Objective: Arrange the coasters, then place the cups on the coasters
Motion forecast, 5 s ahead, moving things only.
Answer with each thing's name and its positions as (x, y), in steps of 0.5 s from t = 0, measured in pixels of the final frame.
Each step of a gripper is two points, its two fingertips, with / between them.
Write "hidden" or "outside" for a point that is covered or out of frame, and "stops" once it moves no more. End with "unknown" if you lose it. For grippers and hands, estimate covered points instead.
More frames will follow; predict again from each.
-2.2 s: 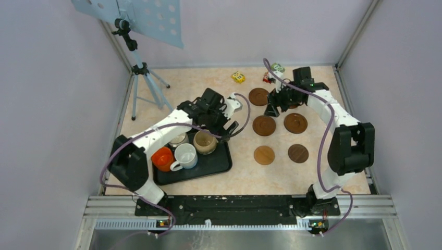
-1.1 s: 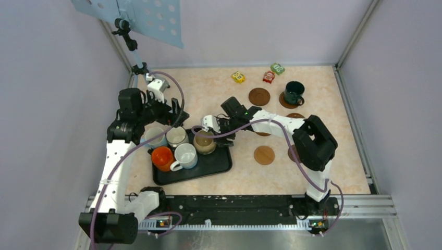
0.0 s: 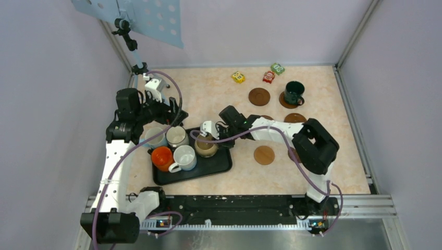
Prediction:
beige mug: (207, 146) (234, 113) (254, 93) (260, 92) stops
robot's right gripper: (219, 147)/(219, 144) (240, 120)/(241, 118) (263, 100)/(265, 99) (264, 100)/(267, 99) (265, 100)/(268, 99) (266, 101)/(268, 100) (265, 100)/(268, 98) (264, 98)/(268, 96) (266, 98)/(269, 96) (267, 99)/(270, 97) (263, 100)/(274, 95)

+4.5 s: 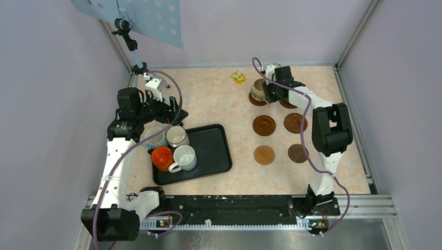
white and pale blue mug: (184, 158) (184, 158) (184, 158) (184, 158) (184, 158) (187, 158) (190, 156) (195, 155) (197, 155) (197, 156) (202, 152)
robot's left gripper: (172, 107)/(187, 112) (171, 108)/(187, 113) (163, 119)/(179, 129) (156, 127)/(168, 139) (179, 149)/(182, 162) (173, 156)/(177, 168) (176, 153)/(180, 162) (184, 152)/(187, 161) (183, 151)/(187, 161) (185, 162)/(187, 171) (199, 164)/(201, 174)
robot's right gripper: (266, 99)/(270, 97) (263, 99)/(274, 93) (257, 94)/(268, 86) (237, 116)/(245, 107) (238, 118)/(246, 108) (239, 118)/(247, 108) (239, 118)/(247, 109) (240, 117)/(248, 108) (240, 117)/(248, 109) (241, 121)/(249, 113) (245, 120)/(254, 112)

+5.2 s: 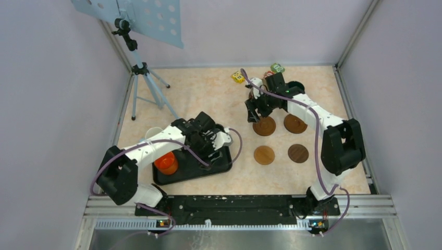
white and pale blue mug: hidden hidden (209, 139) (209, 139) (208, 140) (208, 139) (226, 121) (261, 114) (289, 112) (297, 115) (300, 116)
robot's left gripper: (206, 157)/(210, 169) (214, 148)/(220, 161) (192, 126)/(204, 138) (156, 118)/(174, 121) (155, 118)/(173, 120) (155, 118)/(173, 120) (155, 119)/(174, 121) (161, 119)/(178, 123) (167, 123)/(183, 129) (171, 124)/(186, 131) (172, 124)/(187, 131)
robot's right gripper: (248, 120)/(257, 113) (249, 125)/(258, 118) (233, 139)/(240, 129) (220, 150)/(227, 140) (215, 150)/(220, 144) (216, 147)/(218, 145) (234, 131)/(236, 129) (271, 125)/(273, 123) (302, 123)/(304, 122) (303, 127)/(305, 126) (305, 127)/(308, 126)

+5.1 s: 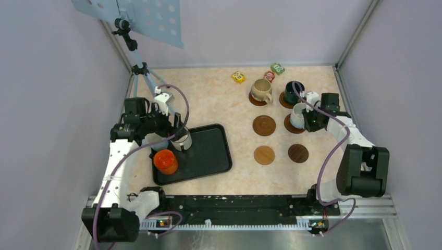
white mug with dark rim: (181, 138) (181, 138) (181, 138) (181, 138) (180, 138) (180, 138) (180, 138) (180, 138) (180, 138) (179, 138) (194, 131)
robot's left gripper: (172, 124)/(187, 131) (172, 124)/(187, 132) (173, 124)/(187, 132) (170, 124)/(186, 131) (153, 121)/(173, 123) (127, 125)/(148, 119) (127, 125)/(148, 118) (128, 125)/(149, 118) (129, 124)/(150, 118) stops
robot's right gripper: (306, 127)/(308, 126) (305, 129)/(307, 128) (301, 128)/(311, 124) (280, 104)/(290, 98) (225, 123)/(232, 115) (193, 145)/(200, 135) (182, 148)/(190, 139) (182, 151)/(189, 143) (185, 151)/(190, 145) (191, 148)/(193, 146) (200, 147)/(201, 145)

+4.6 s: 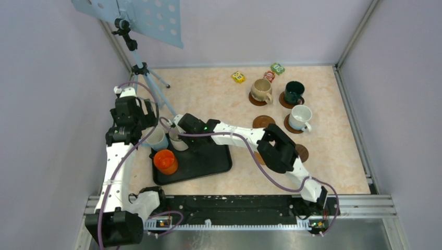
white mug with dark rim: (179, 138) (196, 130) (225, 120) (259, 119) (268, 115) (266, 118) (266, 118) stops
robot's left gripper: (129, 124)/(150, 118) (133, 123)/(154, 118) (146, 120)/(166, 120) (153, 119)/(172, 120) (157, 118)/(175, 120) (159, 118)/(176, 121) (159, 118)/(177, 121) (158, 119)/(176, 124) (152, 127)/(170, 133) (143, 130)/(161, 137) (145, 136)/(162, 143)
robot's right gripper: (191, 147)/(192, 145) (203, 146)/(204, 145) (235, 131)/(237, 130) (268, 132)/(270, 131) (273, 127)/(275, 126) (272, 130)/(274, 130) (271, 131)/(273, 130) (267, 132)/(276, 128) (262, 124)/(274, 118) stops

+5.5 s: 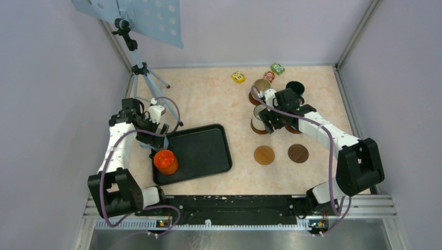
light blue mug: (156, 140) (157, 140) (162, 140) (181, 137) (189, 138) (191, 138) (191, 138) (191, 137) (191, 137) (194, 138) (197, 138)
robot's left gripper: (146, 139)/(163, 146) (148, 140)/(164, 147) (155, 140)/(169, 146) (175, 135)/(188, 144) (185, 136)/(198, 146) (182, 140)/(195, 150) (179, 142)/(191, 153) (173, 136)/(179, 142) (171, 141)/(175, 145) (179, 146)/(181, 149) (190, 150)/(191, 152)
robot's right gripper: (267, 128)/(278, 120) (269, 127)/(281, 118) (264, 120)/(275, 111) stops

